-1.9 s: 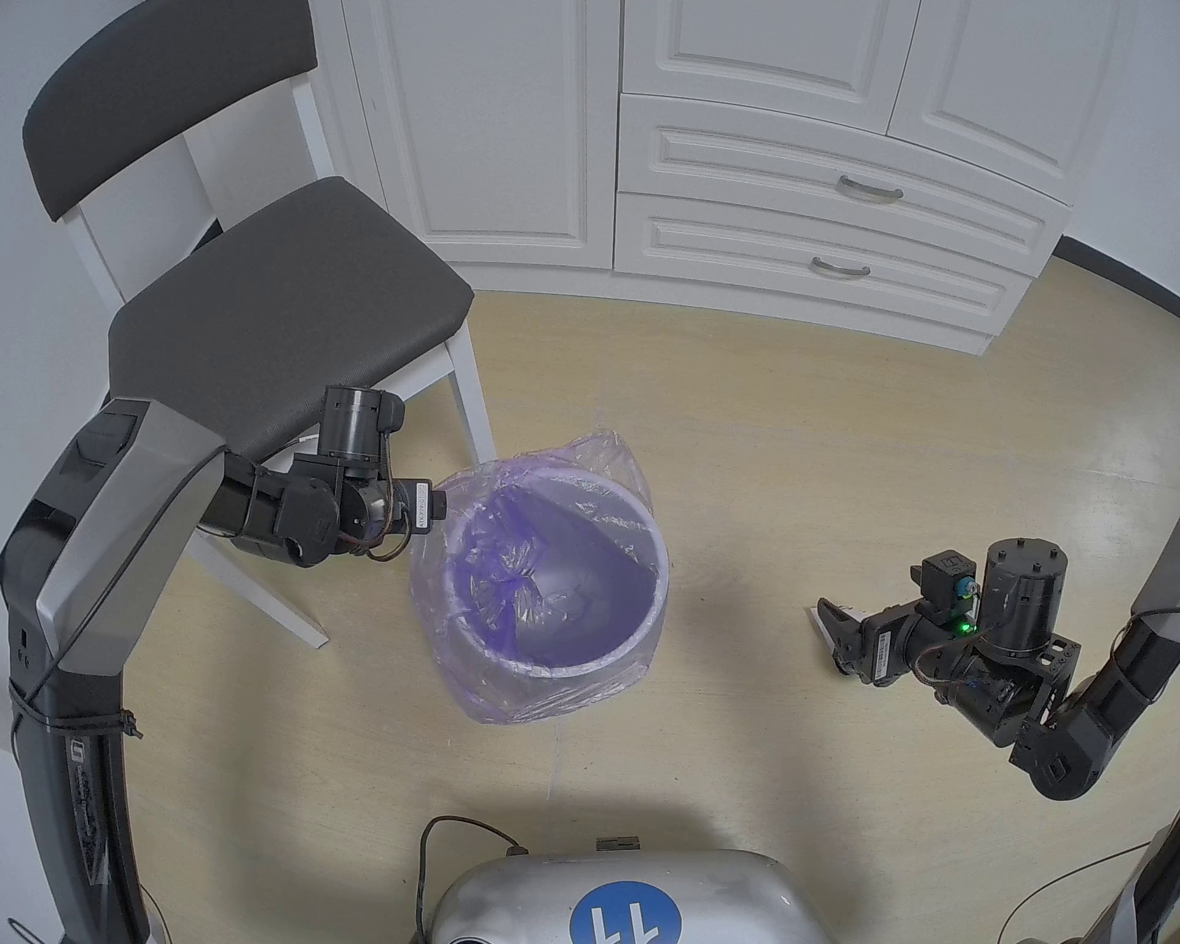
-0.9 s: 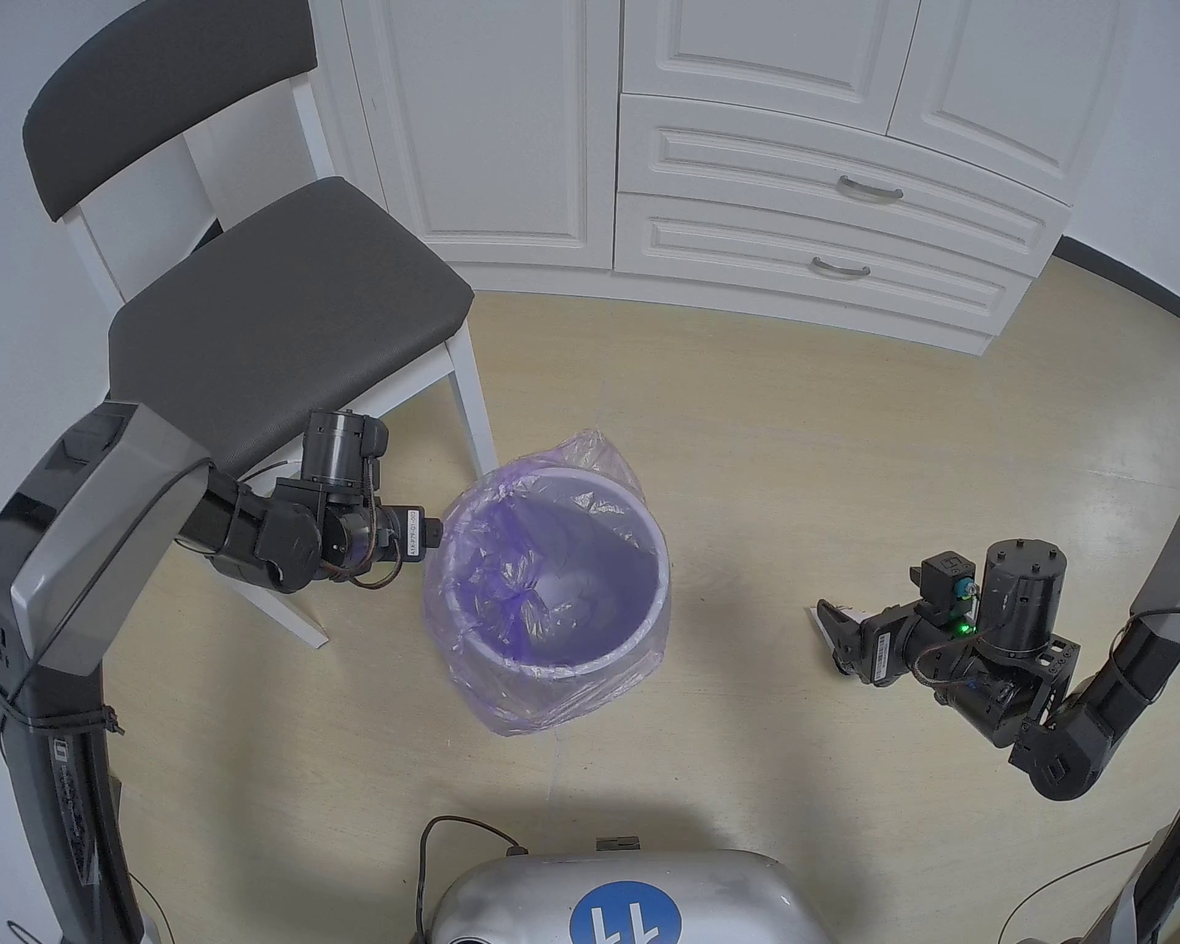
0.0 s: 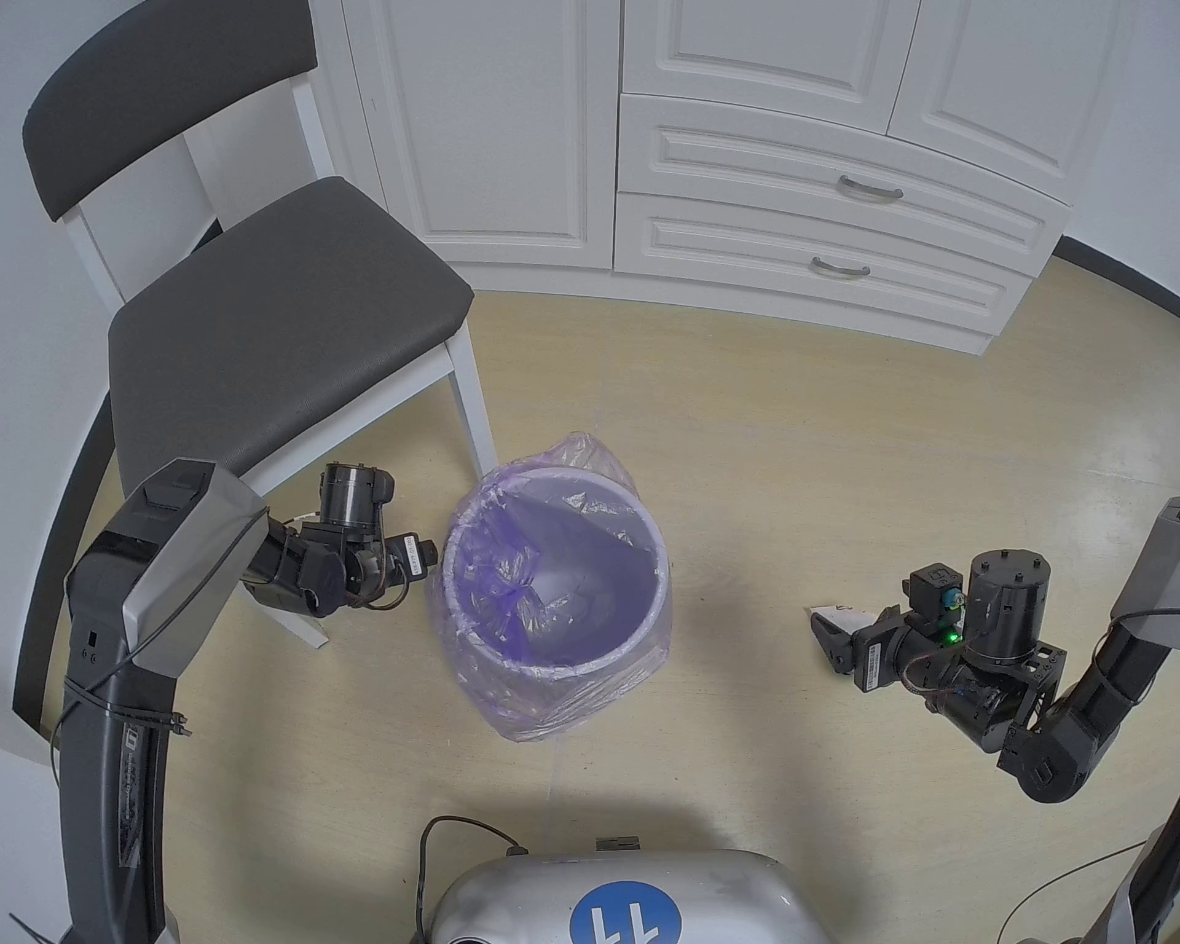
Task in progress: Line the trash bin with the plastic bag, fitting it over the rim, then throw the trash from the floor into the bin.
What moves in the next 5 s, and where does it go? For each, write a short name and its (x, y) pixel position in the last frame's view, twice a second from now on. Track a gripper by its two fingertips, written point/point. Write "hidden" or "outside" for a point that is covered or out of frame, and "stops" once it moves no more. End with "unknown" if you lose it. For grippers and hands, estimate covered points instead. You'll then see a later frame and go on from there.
robot's left gripper: (360, 570)/(431, 553) (331, 619)/(404, 605) (355, 628)/(427, 623) (382, 621)/(450, 612) (397, 628)/(463, 620) (389, 614)/(458, 609) (372, 633)/(444, 629) (306, 656)/(388, 670) (218, 647)/(307, 685) (200, 627)/(291, 675) (170, 580)/(263, 625)
robot's right gripper: (819, 618)/(905, 587) (823, 613)/(909, 581) (825, 609)/(912, 578) (826, 610)/(913, 579) (826, 615)/(912, 584) (828, 614)/(913, 584) (838, 608)/(924, 575) (938, 574)/(1025, 522) (1051, 500)/(1141, 447) (1100, 538)/outside (1159, 481)/outside

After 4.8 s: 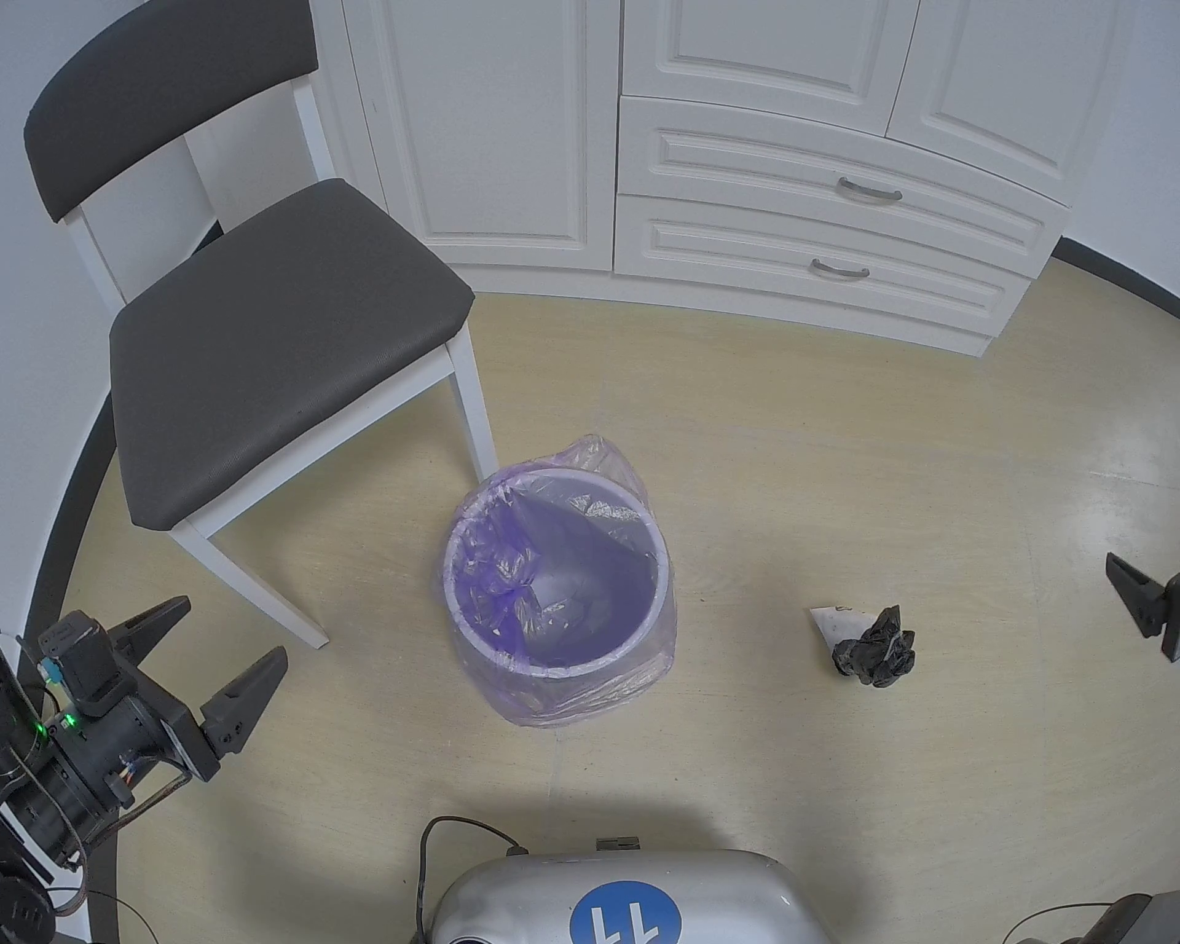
robot's left gripper: (186, 605)/(279, 652) (146, 555)/(240, 590) (167, 611)/(262, 648) (160, 600)/(256, 636) (148, 595)/(243, 631) (131, 580)/(225, 615) stops
robot's right gripper: (1113, 558)/outside (1172, 418)/outside (1074, 536)/(1147, 521) (1005, 599)/(1084, 575) (965, 637)/(1045, 602) (917, 648)/(994, 622) (885, 632)/(957, 617) (871, 634)/(941, 622) (859, 643)/(926, 636) (852, 639)/(916, 641) (850, 650)/(914, 652)

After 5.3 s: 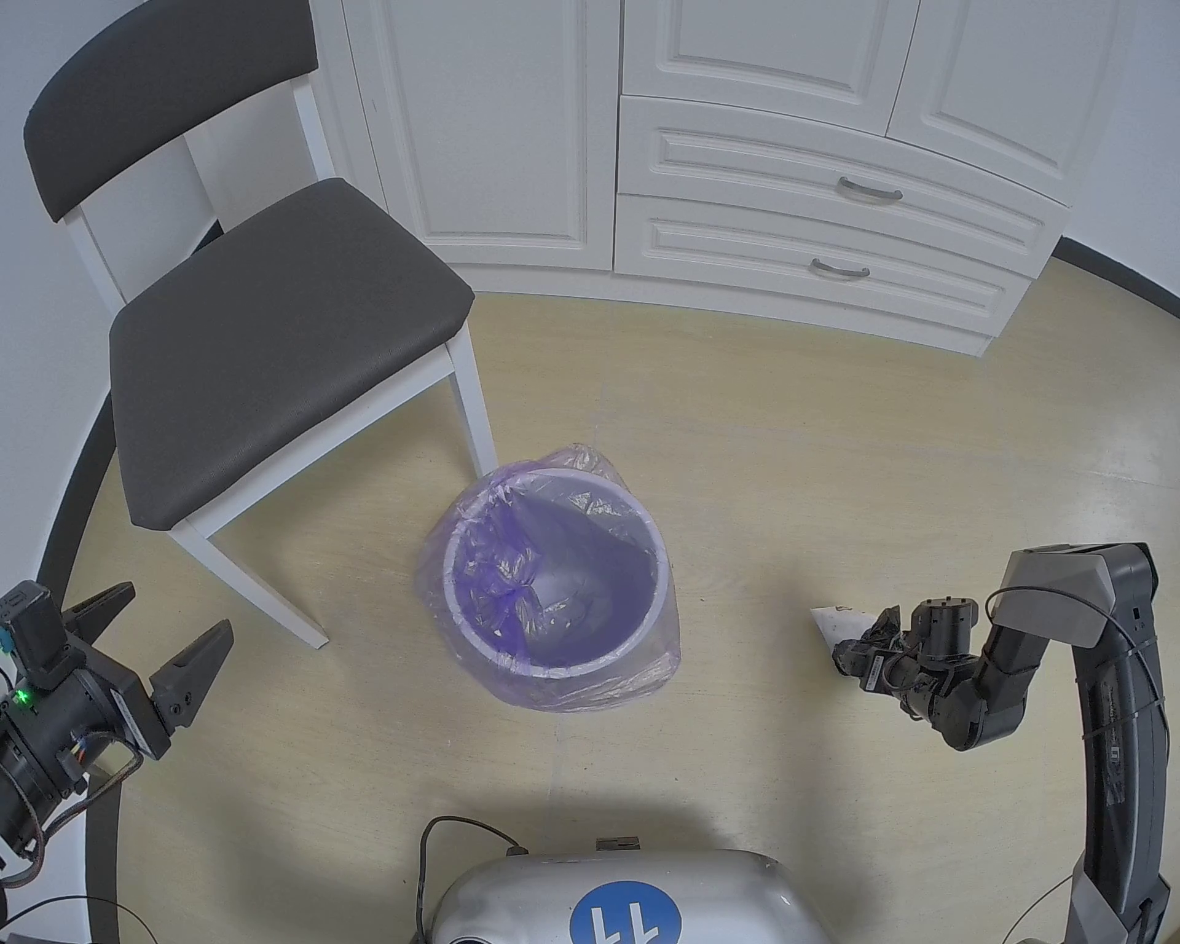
crumpled black plastic: (876, 651) (876, 651) (874, 655) (883, 640) (864, 620) (828, 579) (782, 525) (721, 510) (635, 546) (575, 567) (567, 567)
white paper wrapper: (844, 632) (844, 632) (846, 636) (852, 619) (805, 608) (748, 577) (713, 554) (661, 558) (572, 588) (515, 602) (517, 593)
robot's left gripper: (130, 590)/(223, 624) (130, 589)/(223, 624) (129, 590)/(222, 625) (128, 588)/(222, 626) (114, 575)/(208, 616) (82, 534)/(175, 576) (36, 492)/(120, 528) (22, 482)/(103, 517) (20, 482)/(101, 518) (26, 490)/(108, 527) (30, 494)/(113, 533)
robot's right gripper: (852, 657)/(913, 666) (854, 642)/(912, 654) (881, 653)/(885, 654) (886, 641)/(890, 641) (897, 626)/(901, 623) (841, 609)/(846, 603) (818, 513)/(822, 507) (737, 476)/(740, 468) (660, 523)/(664, 516) (586, 575)/(591, 569) (561, 553)/(566, 548)

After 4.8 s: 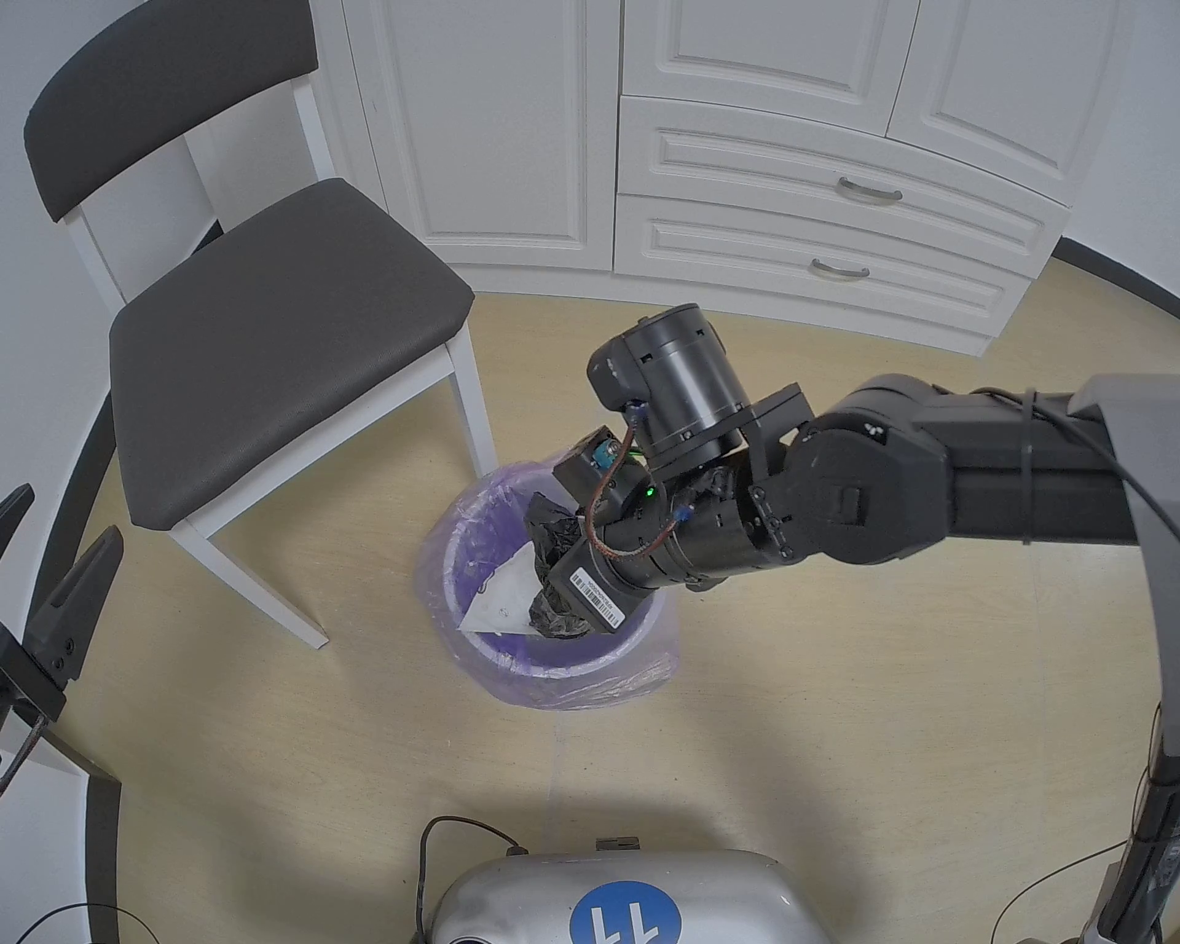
crumpled black plastic: (564, 566) (572, 568) (577, 582) (583, 596) (588, 610) (578, 591) (568, 572) (564, 557) (571, 566) (573, 574) (566, 579)
white paper wrapper: (511, 596) (525, 590) (532, 604) (538, 617) (544, 631) (535, 612) (527, 594) (520, 583) (530, 592) (533, 598) (526, 601)
robot's right gripper: (571, 562)/(576, 557) (574, 563)/(578, 558) (569, 598)/(572, 594) (539, 607)/(543, 603) (594, 637)/(597, 632) (571, 571)/(575, 567) (569, 581)/(572, 577) (556, 553)/(560, 549) (575, 576)/(578, 572) (558, 568)/(562, 563) (561, 587)/(564, 583)

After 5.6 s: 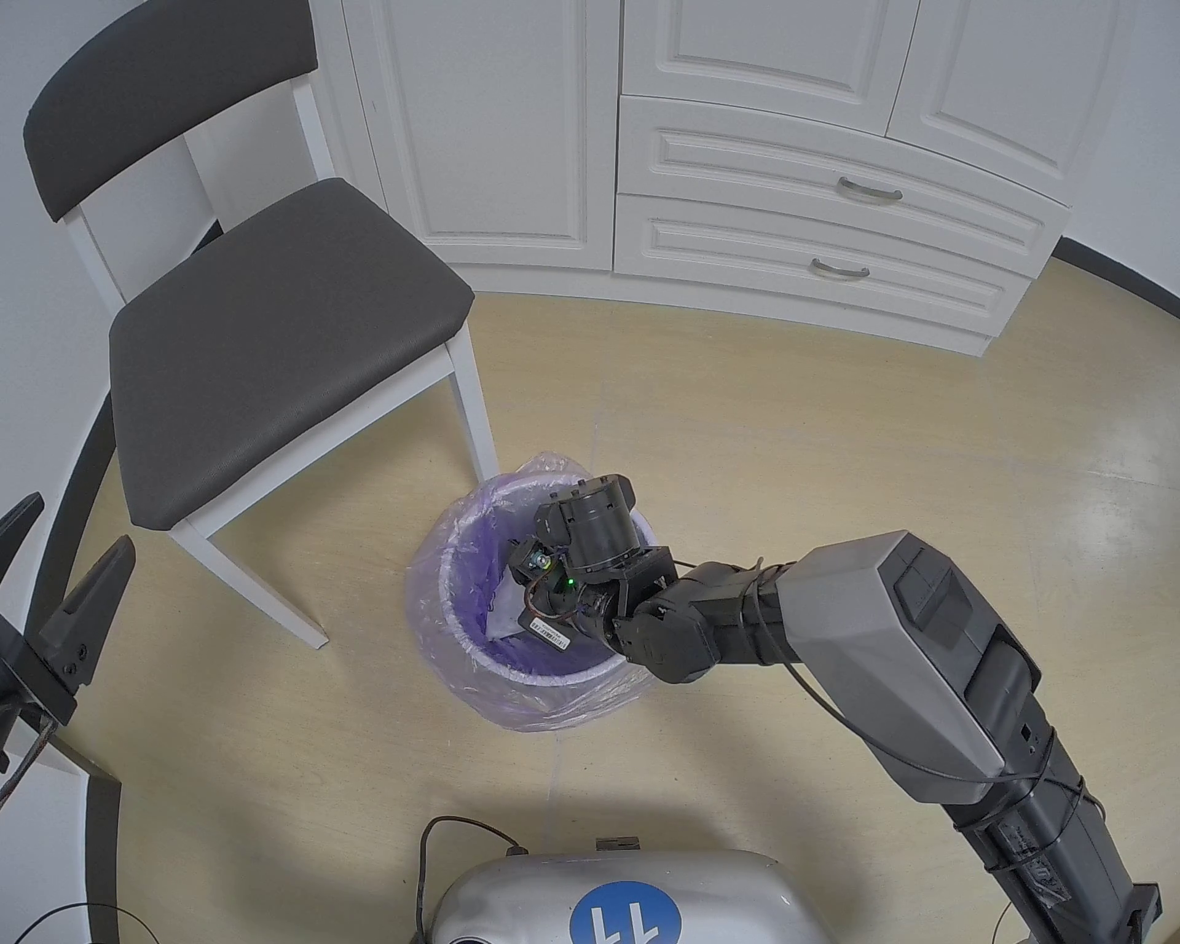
crumpled black plastic: (559, 584) (559, 591) (567, 587) (580, 583) stops
robot's left gripper: (38, 501)/(123, 540) (39, 501)/(124, 541) (39, 502)/(124, 542) (45, 510)/(131, 552) (111, 568)/(203, 622) (192, 639)/(283, 679) (272, 629)/(364, 639) (323, 600)/(410, 594) (336, 590)/(417, 581) (351, 586)/(425, 570) (374, 615)/(444, 600)
robot's right gripper: (543, 577)/(546, 572) (535, 580)/(538, 576) (511, 606)/(564, 532) (526, 589)/(581, 509) (635, 642)/(715, 572) (740, 582)/(839, 543) (854, 530)/(948, 505) (924, 519)/(1011, 492) (930, 518)/(1014, 490) (930, 520)/(1013, 491) (928, 529)/(1009, 499)

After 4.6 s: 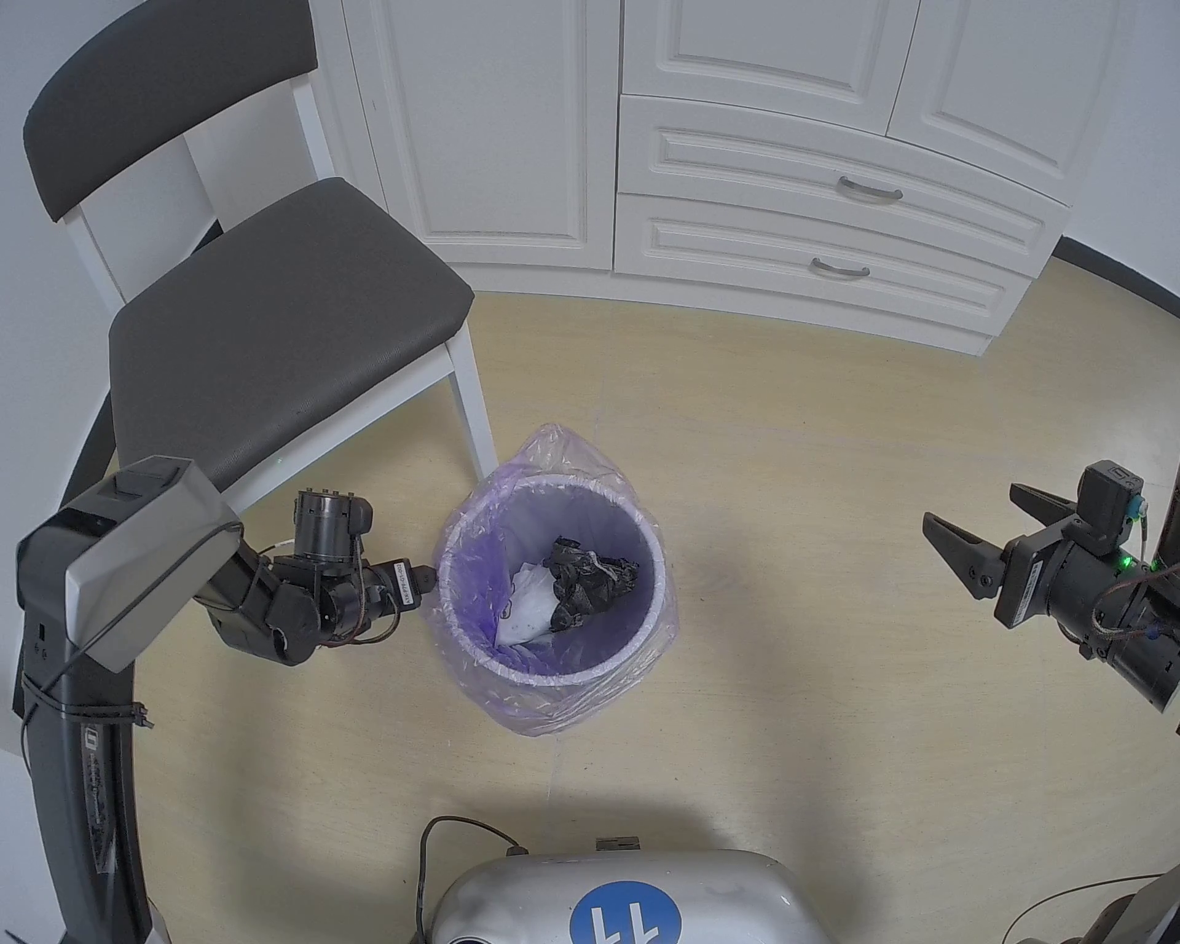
purple plastic bag: (551, 581) (555, 583) (542, 605) (540, 603) (551, 599) stops
robot's left gripper: (358, 591)/(431, 574) (376, 620)/(445, 605) (322, 649)/(393, 656) (309, 639)/(380, 645) (356, 636)/(425, 640) (386, 613)/(453, 619) (394, 632)/(460, 638) (353, 633)/(420, 634) (323, 605)/(387, 592) (355, 580)/(421, 567) (393, 582)/(457, 571)
robot's right gripper: (931, 521)/(1013, 492) (929, 529)/(1010, 500) (932, 533)/(1012, 502) (943, 533)/(1020, 498) (934, 549)/(1012, 512) (913, 576)/(990, 537) (905, 592)/(981, 552) (908, 587)/(985, 547) (917, 576)/(992, 536) stops

